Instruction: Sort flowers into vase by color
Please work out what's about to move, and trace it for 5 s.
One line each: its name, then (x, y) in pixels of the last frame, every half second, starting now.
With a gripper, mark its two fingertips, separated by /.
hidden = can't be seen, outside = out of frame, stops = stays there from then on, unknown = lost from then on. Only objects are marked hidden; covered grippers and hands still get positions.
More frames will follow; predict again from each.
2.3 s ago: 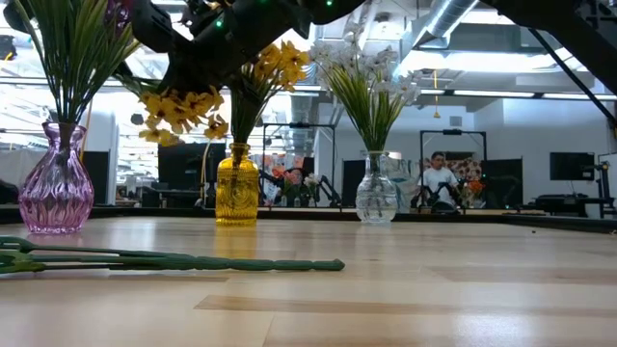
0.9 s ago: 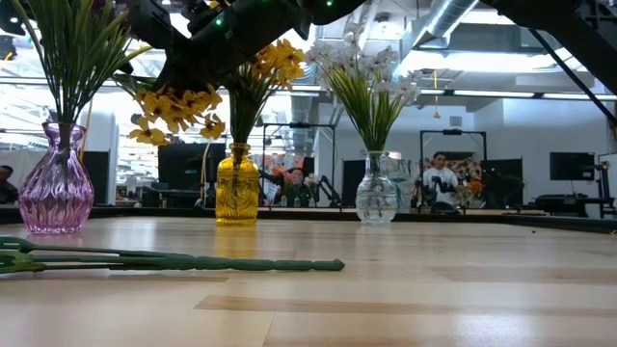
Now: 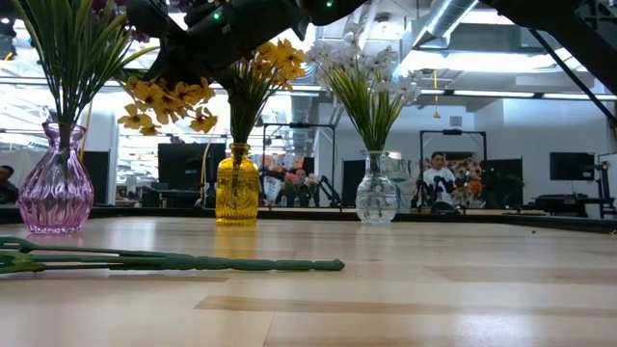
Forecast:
yellow flower bunch: (154, 98) (155, 98) (159, 96) (157, 97) (162, 111) (175, 97) (191, 59) (207, 21) hidden hidden hidden
robot's left gripper: (122, 78)/(105, 76) (120, 78)/(108, 77) (115, 78)/(112, 78) (117, 80)/(113, 80) (115, 91)/(113, 91) (112, 95)/(110, 96) (116, 84)/(116, 85) (130, 16)/(130, 16) outside outside outside
robot's right gripper: (146, 85)/(150, 88) (146, 85)/(150, 88) (148, 86)/(151, 88) (140, 81)/(157, 92) (145, 97)/(162, 107) (141, 96)/(158, 106) (140, 105)/(157, 116) (169, 65)/(184, 77) outside outside outside

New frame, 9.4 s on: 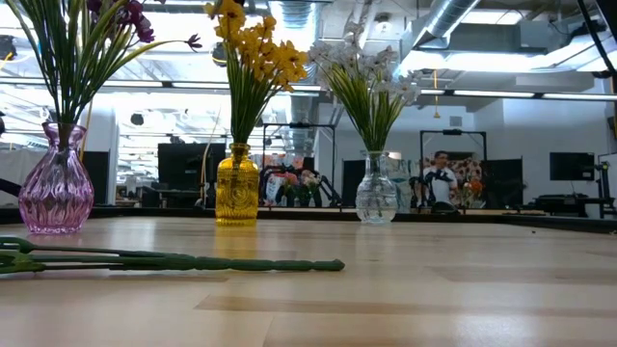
yellow flower bunch: hidden hidden (220, 4) (209, 4) (201, 12) (202, 19) stops
robot's left gripper: outside outside outside outside outside (212, 19)/(211, 18) (211, 38)/(211, 36) stops
robot's right gripper: outside outside outside outside outside (317, 61)/(330, 71) (280, 139)/(295, 144) (251, 148)/(268, 152) (244, 145)/(259, 151) (242, 146)/(264, 154) (245, 141)/(266, 149)

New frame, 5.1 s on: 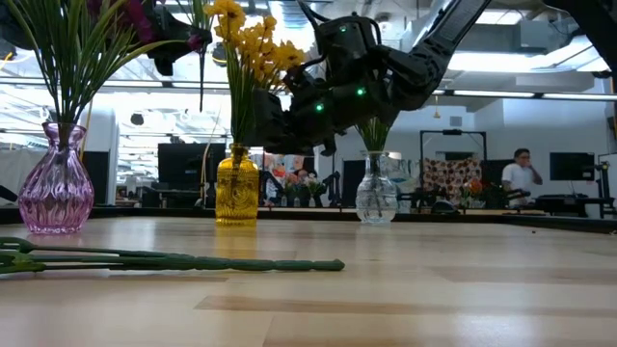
yellow flower bunch: (202, 24) (202, 24) (202, 24) (202, 24) (202, 24) (202, 24) (202, 24) (209, 20) (212, 25) (214, 34) (221, 44)
robot's left gripper: (211, 38)/(211, 36) (211, 39)/(211, 36) (211, 39)/(211, 37) (211, 39)/(211, 37) (212, 41)/(212, 39) (212, 41)/(212, 39) (212, 41)/(212, 38) (221, 33)/(221, 31) (223, 54)/(223, 52) (225, 61)/(225, 59) (234, 69)/(234, 67)
robot's right gripper: (245, 141)/(266, 149) (260, 152)/(283, 154) (255, 126)/(274, 133) (247, 126)/(267, 134) (230, 142)/(252, 147) (221, 148)/(243, 152) (226, 150)/(239, 152) stops

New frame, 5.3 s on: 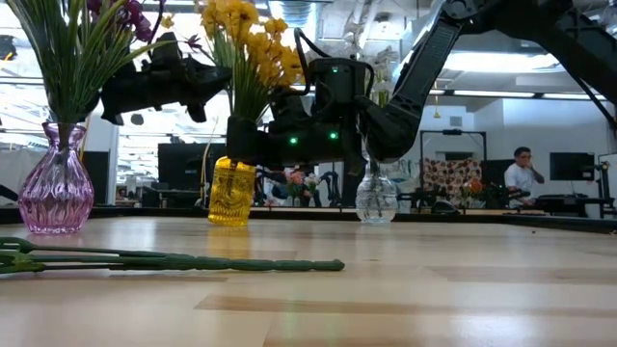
yellow flower bunch: (225, 52) (228, 63) (225, 72) (223, 78) (224, 80) (224, 81) (224, 82) (224, 81) stops
robot's left gripper: (238, 75)/(237, 74) (238, 78)/(238, 77) (240, 104)/(240, 103) (240, 119)/(239, 118) (241, 127)/(238, 122) (236, 125)/(231, 115) (227, 114)/(222, 104) (213, 112)/(210, 104) (200, 106)/(196, 97) (195, 100)/(192, 91) (195, 102)/(191, 93)
robot's right gripper: (227, 150)/(240, 154) (227, 150)/(240, 153) (229, 148)/(242, 150) (230, 149)/(243, 152) (230, 149)/(243, 152) (230, 149)/(243, 152) (229, 150)/(244, 153) (227, 150)/(245, 153) (226, 154)/(247, 159) (232, 152)/(253, 155) (232, 151)/(254, 156)

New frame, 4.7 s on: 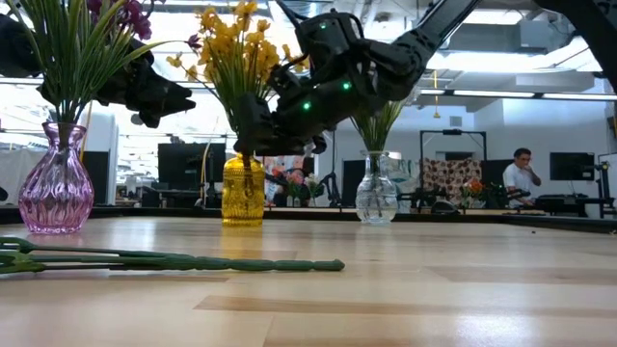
yellow flower bunch: (221, 77) (222, 76) (234, 79) (244, 82) stops
robot's left gripper: (195, 102)/(191, 93) (195, 102)/(191, 93) (195, 102)/(191, 93) (195, 102)/(191, 93) (195, 82)/(193, 73) (191, 66)/(188, 56) stops
robot's right gripper: (236, 147)/(257, 152) (230, 151)/(251, 156) (243, 153)/(263, 156) (264, 135)/(283, 139) (219, 70)/(237, 97) outside/(130, 42) outside outside outside outside outside

